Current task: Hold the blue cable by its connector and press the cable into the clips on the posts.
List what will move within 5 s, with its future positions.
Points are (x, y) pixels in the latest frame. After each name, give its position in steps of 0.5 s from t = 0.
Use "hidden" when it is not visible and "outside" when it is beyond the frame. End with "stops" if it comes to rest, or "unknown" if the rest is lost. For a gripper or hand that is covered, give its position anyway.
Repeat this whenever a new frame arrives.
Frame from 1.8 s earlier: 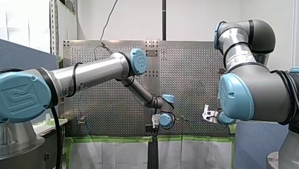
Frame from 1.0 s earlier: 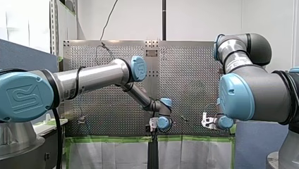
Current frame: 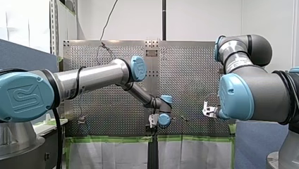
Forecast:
robot's left gripper: (168, 117) (168, 117) (170, 120) (178, 116) (180, 119) (183, 119) (182, 125) (186, 120) (186, 122) (186, 122) (191, 113)

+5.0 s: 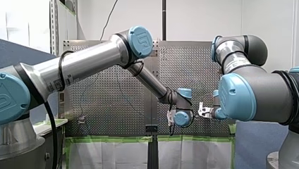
robot's left gripper: (191, 113) (182, 100) (170, 96) (165, 90) (161, 85) (157, 77) (153, 71) (150, 83) (144, 94) (141, 99) (141, 99)
robot's right gripper: (207, 113) (206, 113) (205, 113) (204, 113) (203, 113) (204, 115) (204, 118) (203, 115) (202, 113) stops

